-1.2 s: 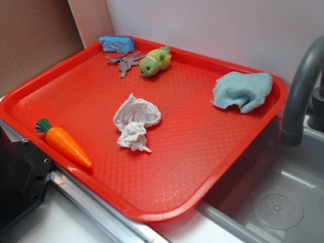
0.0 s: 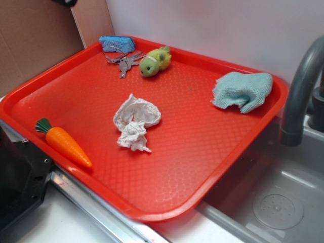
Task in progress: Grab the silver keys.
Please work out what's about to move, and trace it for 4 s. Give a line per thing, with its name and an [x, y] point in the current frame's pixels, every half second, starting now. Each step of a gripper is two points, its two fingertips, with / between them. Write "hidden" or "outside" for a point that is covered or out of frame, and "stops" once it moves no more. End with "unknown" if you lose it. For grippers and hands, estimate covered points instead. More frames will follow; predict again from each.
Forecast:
silver keys: [124, 61] [124, 61] [124, 61] [124, 61] [124, 61] [124, 61] [116, 47] [105, 30] [99, 20]
robot's right gripper: outside/[74, 4] [72, 7]/[79, 39] [72, 5]/[78, 37] [91, 32]/[96, 54] [115, 35]/[116, 58] [125, 53]/[125, 67] [112, 65]/[112, 71] [94, 28]/[96, 32] outside

